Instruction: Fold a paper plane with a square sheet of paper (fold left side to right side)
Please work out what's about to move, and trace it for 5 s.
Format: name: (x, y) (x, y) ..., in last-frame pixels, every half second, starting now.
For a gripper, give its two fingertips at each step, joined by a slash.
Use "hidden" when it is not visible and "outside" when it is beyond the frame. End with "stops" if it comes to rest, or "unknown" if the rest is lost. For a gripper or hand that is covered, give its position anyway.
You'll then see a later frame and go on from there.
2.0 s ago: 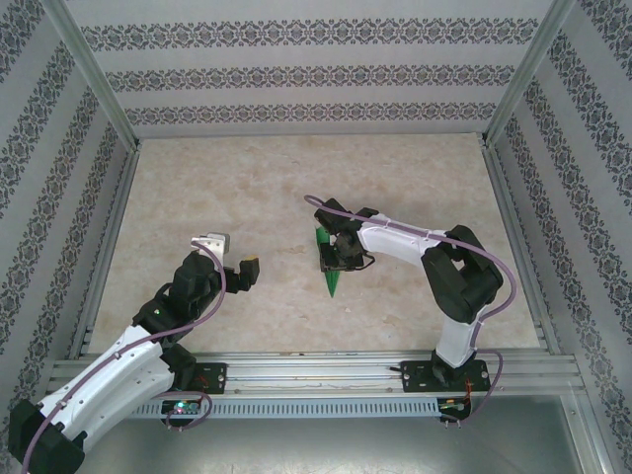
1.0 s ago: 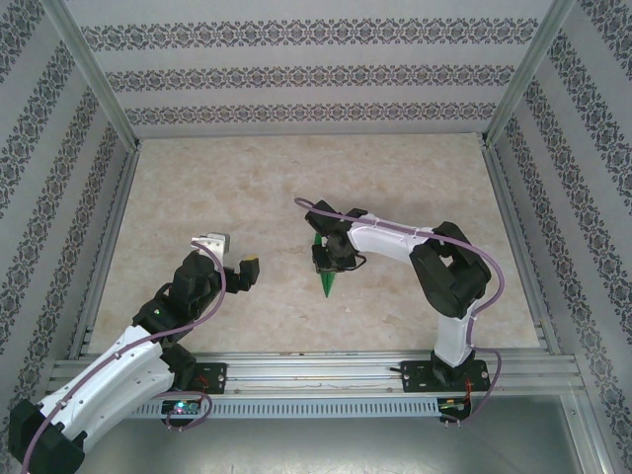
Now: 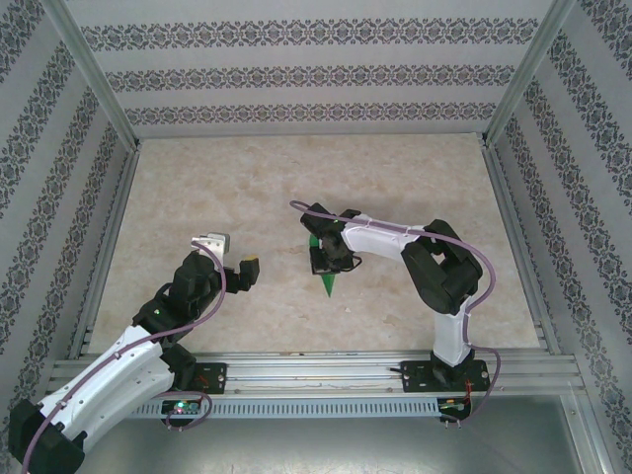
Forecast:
green paper plane: (323, 257) (329, 245) (330, 212) (327, 195) (327, 191) (327, 195) (327, 198) (328, 199) stops
robot's left gripper: (217, 251)/(252, 258) (216, 250)/(252, 257) (215, 249)/(249, 260) (221, 241)/(253, 266) (240, 250)/(268, 277) stops
robot's right gripper: (326, 272)/(326, 272) (333, 263)/(333, 262) (334, 223)/(335, 223) (328, 205)/(328, 205) (329, 204)/(329, 204) (329, 209)/(329, 209) (330, 213)/(330, 213) (326, 213)/(333, 212) (326, 213)/(336, 212) (325, 207)/(335, 206) (325, 207)/(335, 207)

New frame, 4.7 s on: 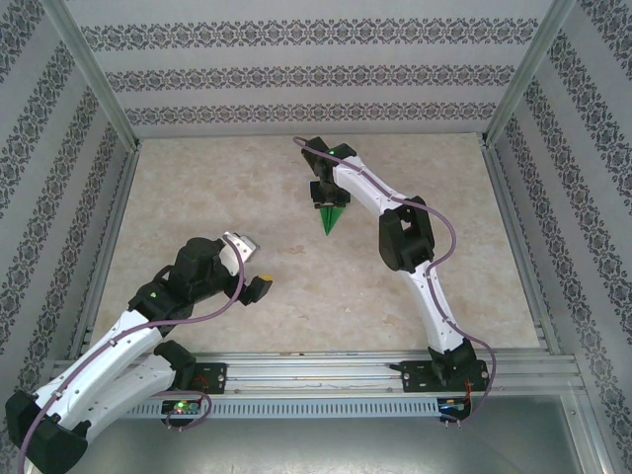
robot's right gripper: (325, 207)/(335, 206) (326, 210)/(335, 209) (328, 212)/(335, 212) (331, 214)/(335, 213) (332, 216)/(336, 215) (330, 218)/(338, 217) (330, 220)/(342, 219) (331, 219)/(343, 218) (330, 215)/(343, 214) (326, 211)/(344, 210) (319, 206)/(352, 201)

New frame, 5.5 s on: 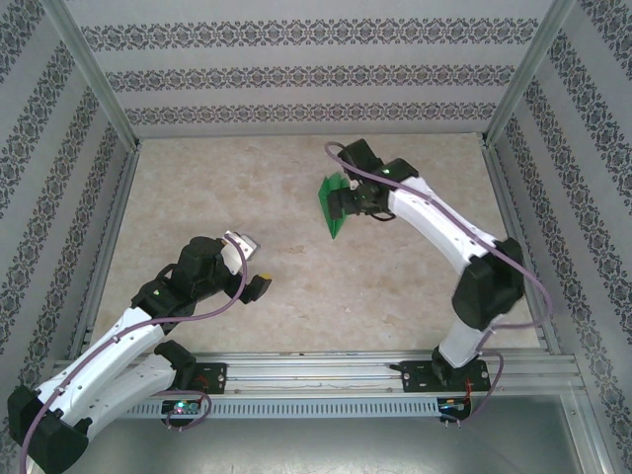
robot's left gripper: (239, 250)/(267, 275) (238, 250)/(266, 275) (238, 250)/(266, 275) (236, 250)/(264, 275) (236, 252)/(264, 277) (237, 253)/(264, 278) (237, 253)/(264, 278) (234, 251)/(262, 276) (213, 242)/(250, 253) (181, 246)/(218, 245) (186, 245)/(221, 245)
robot's right gripper: (338, 209)/(374, 204) (377, 215)/(414, 216) (407, 225)/(444, 228) (420, 239)/(458, 241) (411, 237)/(446, 236) (408, 228)/(442, 225) (403, 227)/(435, 224) (409, 211)/(442, 210) stops

